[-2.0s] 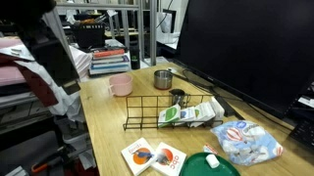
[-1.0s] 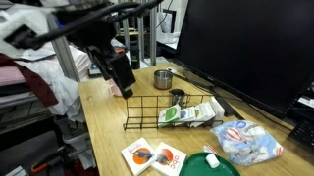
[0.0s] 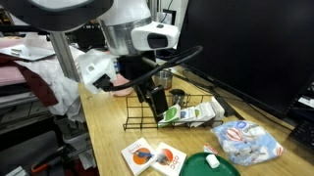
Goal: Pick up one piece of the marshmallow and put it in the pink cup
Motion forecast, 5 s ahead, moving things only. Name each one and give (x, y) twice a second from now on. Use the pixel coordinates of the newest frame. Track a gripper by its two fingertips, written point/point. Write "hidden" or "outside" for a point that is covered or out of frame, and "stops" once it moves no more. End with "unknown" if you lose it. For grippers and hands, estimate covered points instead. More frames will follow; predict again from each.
gripper: (159, 119)/(143, 102) (174, 129)/(157, 111) (206, 153)/(186, 133) (216, 158)/(197, 137) (217, 165)/(198, 143) outside/(213, 156) outside/(228, 168) outside/(226, 169) outside outside/(217, 174) outside/(219, 173)

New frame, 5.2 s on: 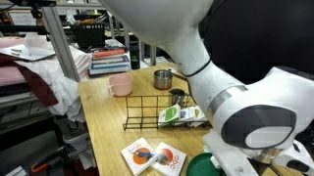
white marshmallow: hidden hidden hidden hidden hidden (175, 102) (164, 97) (155, 88) (140, 73) (134, 69) (127, 66)
white marshmallow: (217, 162) (222, 166) stops
gripper: outside/(222, 174) outside outside outside/(232, 167) (213, 129)/(204, 123) (179, 97)/(171, 95) (169, 99)/(161, 98) (166, 95)/(158, 95) (142, 72)/(135, 73) (138, 73)/(131, 75) (134, 71)/(128, 73)

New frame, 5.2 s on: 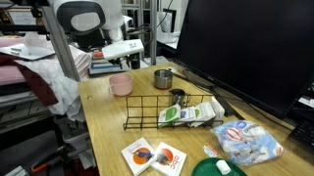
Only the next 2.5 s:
white marshmallow: (124, 64) (123, 70) (123, 75) (123, 80) (121, 85) (121, 85)
gripper: (128, 66)/(122, 68) (126, 70)/(120, 72) (125, 77)/(120, 79) (126, 79)/(119, 82) (130, 75)/(117, 80) (131, 65)/(118, 71)

